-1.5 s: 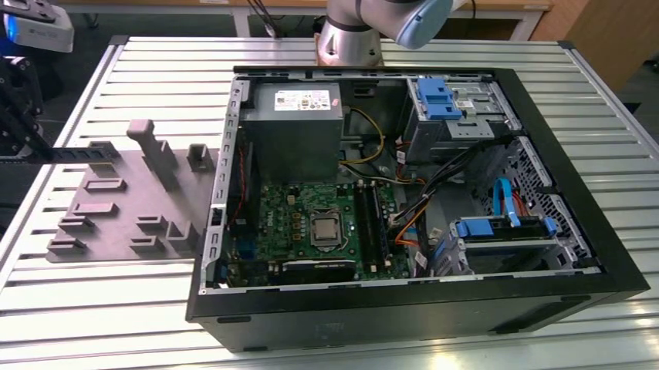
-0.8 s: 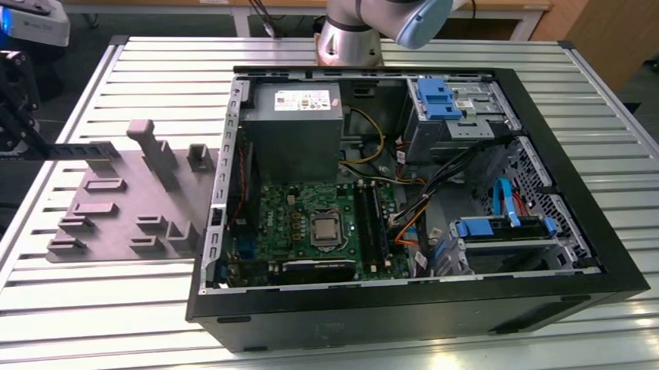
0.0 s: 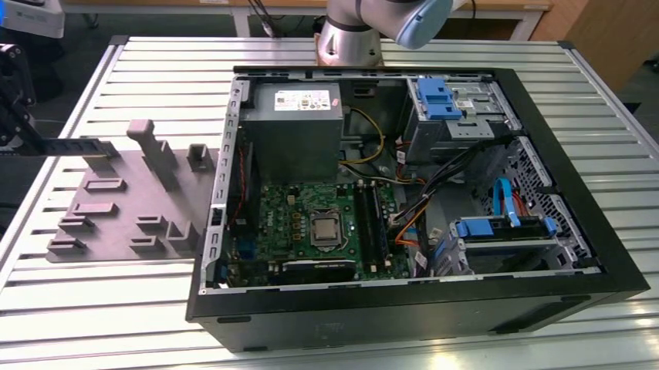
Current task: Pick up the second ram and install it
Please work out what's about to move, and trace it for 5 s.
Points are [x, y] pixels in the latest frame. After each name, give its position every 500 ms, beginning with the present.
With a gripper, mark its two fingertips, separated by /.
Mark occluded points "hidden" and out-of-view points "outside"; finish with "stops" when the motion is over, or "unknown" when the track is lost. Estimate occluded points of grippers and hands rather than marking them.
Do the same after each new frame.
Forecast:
RAM stick: [44, 147] [41, 144] [38, 141] [36, 138] [33, 136] [31, 133] [29, 131] [26, 128] [23, 126] [21, 123] [17, 119]
gripper: [36, 151]/[34, 154] [33, 149]/[31, 152] [30, 146]/[28, 149] [28, 143]/[26, 146] [25, 141]/[23, 144] [23, 138]/[21, 141] [20, 136]/[18, 139] [18, 134]/[16, 137] [15, 131]/[13, 134] [12, 128]/[10, 131] [9, 125]/[7, 128]

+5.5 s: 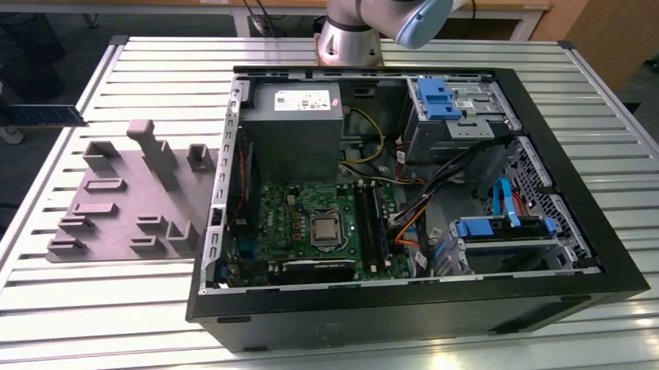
RAM stick: [13, 115] [13, 114] [13, 113] [14, 112] [16, 112] [18, 112] [20, 112] [23, 112] stops
gripper: [5, 121]/[3, 124] [3, 118]/[0, 121] [3, 118]/[1, 121] [6, 118]/[3, 121] [7, 118]/[5, 121] [10, 118]/[7, 121] [12, 118]/[10, 121] [14, 118]/[12, 121] [16, 118]/[14, 121] stops

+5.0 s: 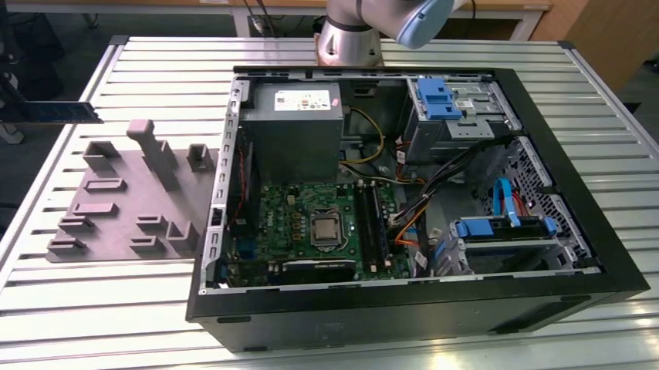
RAM stick: [28, 112] [30, 112] [33, 112] [36, 112] [38, 112] [39, 112] [41, 112] [43, 112] [48, 112] [54, 112] [61, 112]
gripper: [20, 118]/[18, 121] [22, 118]/[20, 121] [23, 118]/[21, 121] [28, 118]/[26, 121] [30, 118]/[28, 121] [32, 118]/[30, 121] [34, 118]/[32, 121] [36, 118]/[34, 121] [41, 118]/[39, 121] [48, 117]/[46, 121] [56, 117]/[54, 120]

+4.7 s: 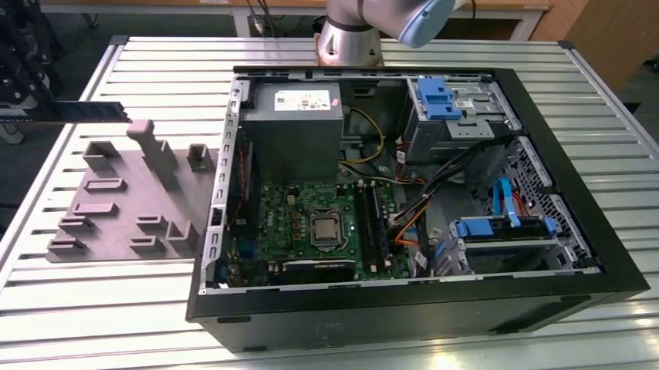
RAM stick: [57, 112] [64, 112] [70, 112] [75, 112] [78, 112] [82, 112] [85, 112] [87, 112] [90, 112] [93, 112] [95, 112]
gripper: [51, 117]/[49, 121] [59, 117]/[57, 120] [65, 117]/[63, 120] [70, 117]/[68, 120] [73, 117]/[72, 120] [77, 117]/[75, 120] [79, 117]/[78, 120] [82, 117]/[80, 120] [84, 117]/[83, 120] [87, 117]/[86, 120] [90, 117]/[88, 120]

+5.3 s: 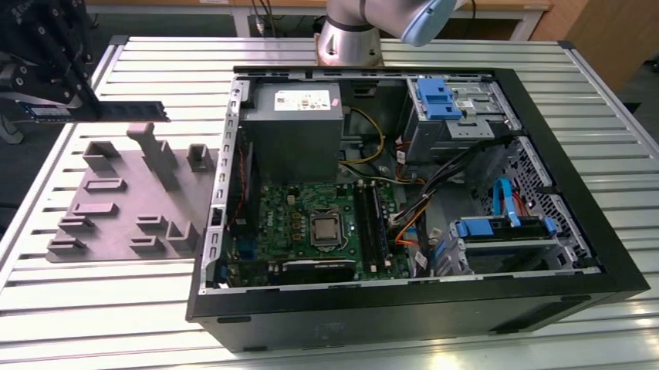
RAM stick: [97, 112] [99, 112] [102, 112] [105, 112] [108, 111] [111, 111] [114, 111] [118, 111] [123, 111] [126, 111] [131, 111]
gripper: [91, 117]/[90, 120] [93, 117]/[92, 120] [96, 117]/[94, 120] [98, 117]/[97, 120] [100, 117]/[99, 120] [104, 117]/[103, 120] [109, 116]/[108, 119] [113, 116]/[112, 119] [117, 116]/[116, 119] [121, 116]/[120, 119] [126, 116]/[124, 119]

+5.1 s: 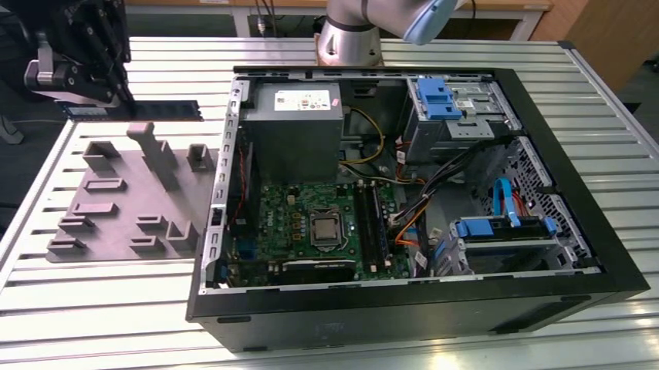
RAM stick: [132, 111] [137, 111] [142, 111] [146, 111] [149, 111] [153, 111] [158, 110] [163, 110] [168, 110] [176, 110] [183, 110]
gripper: [127, 116]/[125, 119] [132, 116]/[130, 119] [136, 116]/[135, 119] [140, 116]/[139, 119] [144, 116]/[143, 119] [149, 116]/[147, 119] [153, 116]/[152, 119] [158, 116]/[157, 118] [164, 116]/[163, 118] [171, 115]/[170, 118] [178, 115]/[177, 118]

